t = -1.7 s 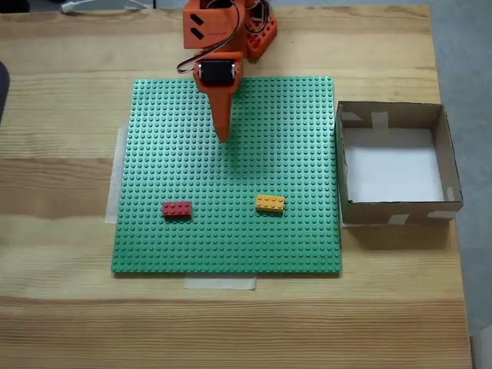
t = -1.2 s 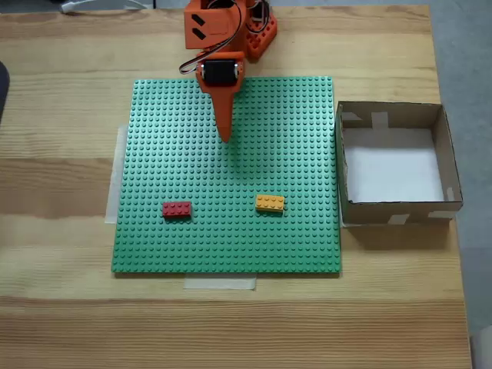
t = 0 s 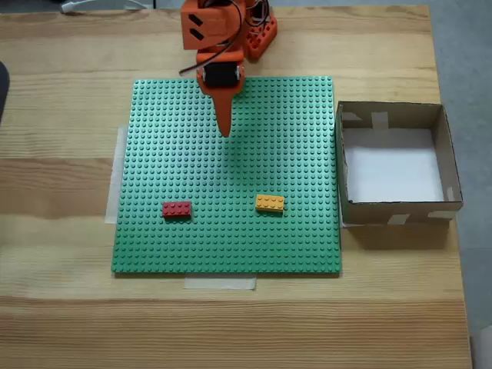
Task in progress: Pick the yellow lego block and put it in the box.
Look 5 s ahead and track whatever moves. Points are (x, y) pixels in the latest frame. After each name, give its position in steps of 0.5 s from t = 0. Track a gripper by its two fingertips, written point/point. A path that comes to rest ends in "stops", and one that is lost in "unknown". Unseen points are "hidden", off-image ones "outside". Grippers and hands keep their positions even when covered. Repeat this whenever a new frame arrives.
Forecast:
orange robot gripper: (225, 136)/(225, 132) (230, 129)/(230, 125) (245, 162)/(244, 157) (253, 180)/(252, 175) (259, 194)/(258, 189) (265, 208)/(265, 203) (271, 213)/(270, 207) (277, 215)/(276, 209) (273, 216)/(272, 210) (269, 211)/(269, 206) (269, 206)/(269, 201)

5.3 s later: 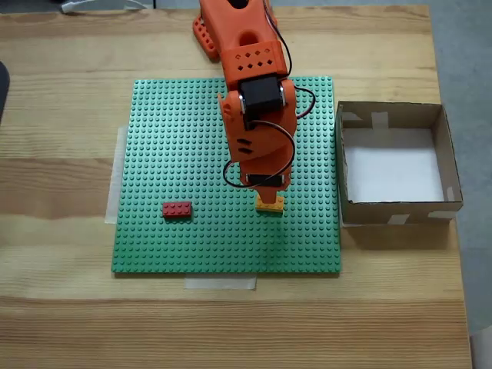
yellow lego block: (270, 204) (270, 204) (270, 204) (270, 204) (270, 205) (270, 206) (270, 198) (269, 185) (293, 150) (333, 105) (395, 109)
orange robot gripper: (268, 202)/(268, 198) (268, 224)/(267, 194) (267, 222)/(267, 192) (268, 227)/(268, 196) (269, 229)/(268, 199) (270, 221)/(269, 199) (268, 211)/(267, 192) (267, 196)/(265, 178) (293, 160)/(289, 143) (337, 113)/(329, 98) (402, 118)/(391, 103)

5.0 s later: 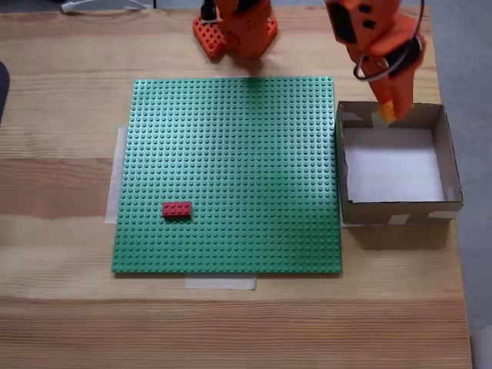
yellow lego block: (395, 109) (398, 137) (398, 152) (398, 163) (397, 169) stops
orange robot gripper: (402, 118)/(391, 103) (405, 145)/(392, 131) (406, 160)/(393, 146) (405, 173)/(393, 157) (404, 178)/(393, 163) (406, 175)/(393, 160) (421, 172)/(402, 157) (385, 147)/(368, 127) (319, 132)/(309, 117) (245, 118)/(244, 112) (233, 117)/(233, 113)

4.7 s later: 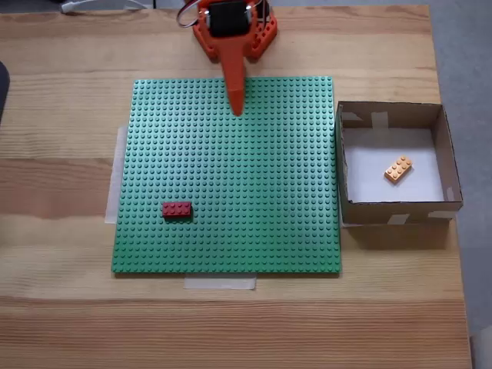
orange robot gripper: (238, 115)/(238, 111) (230, 118)/(230, 114) (229, 125)/(229, 121) (229, 137)/(229, 133) (228, 138)/(228, 135) stops

